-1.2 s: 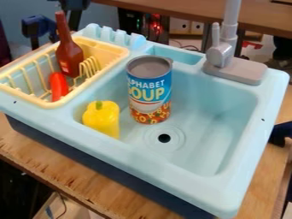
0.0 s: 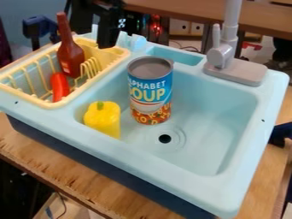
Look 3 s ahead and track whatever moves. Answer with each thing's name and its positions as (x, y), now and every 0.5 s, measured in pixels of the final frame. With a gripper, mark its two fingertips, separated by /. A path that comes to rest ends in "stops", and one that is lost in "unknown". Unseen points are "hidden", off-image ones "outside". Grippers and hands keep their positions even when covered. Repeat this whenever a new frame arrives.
alphabet soup can: (150, 90) (150, 90) (150, 90) (160, 95) (178, 104) (199, 119) (212, 131)
black robot gripper: (78, 33)/(105, 47) (82, 40)/(106, 55) (98, 42)/(118, 58) (115, 51)/(133, 68) (134, 64)/(151, 80) (152, 75)/(170, 93) (160, 80)/(185, 98)

